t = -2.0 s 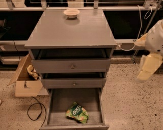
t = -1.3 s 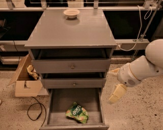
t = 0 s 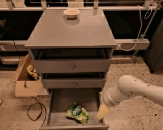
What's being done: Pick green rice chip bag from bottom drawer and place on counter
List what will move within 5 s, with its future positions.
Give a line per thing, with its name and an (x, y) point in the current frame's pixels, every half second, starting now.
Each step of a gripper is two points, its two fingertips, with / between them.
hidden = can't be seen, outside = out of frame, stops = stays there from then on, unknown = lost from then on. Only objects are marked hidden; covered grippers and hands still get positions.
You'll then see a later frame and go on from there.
green rice chip bag: (77, 113) (77, 113) (77, 113) (77, 113) (77, 113) (77, 113) (77, 113) (77, 113) (77, 111) (78, 110) (80, 108)
robot gripper: (98, 118)/(100, 93) (91, 120)/(95, 97) (89, 117)/(93, 95) (84, 118)/(89, 98) (80, 118)/(85, 101) (77, 117)/(82, 103) (77, 116)/(82, 105) (77, 115)/(80, 107) (77, 114)/(80, 107) (79, 112)/(80, 106) (82, 111)/(83, 104)

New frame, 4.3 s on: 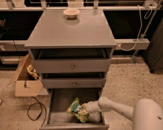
green rice chip bag: (78, 110) (80, 108) (82, 107) (84, 102) (86, 91) (85, 85) (85, 82) (92, 64) (100, 44) (100, 33) (96, 27)
robot gripper: (78, 113)/(79, 107) (81, 111)/(82, 105) (84, 110)/(85, 102) (87, 106)/(88, 98) (90, 97)/(91, 87) (89, 91)/(90, 80) (89, 88)/(90, 77) (96, 71)/(98, 59) (102, 50)/(106, 39) (101, 36)/(106, 27) (96, 30)/(101, 22)

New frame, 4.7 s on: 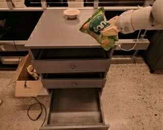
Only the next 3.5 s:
green rice chip bag: (100, 29) (94, 26) (88, 23) (82, 22) (77, 24) (75, 23) (74, 24) (74, 25)
robot gripper: (100, 32)/(106, 23) (94, 29)/(99, 21) (87, 25)/(91, 19) (81, 23)/(85, 18) (75, 24)/(80, 18) (73, 22)/(78, 16) (72, 22)/(78, 15) (72, 23)/(79, 14)

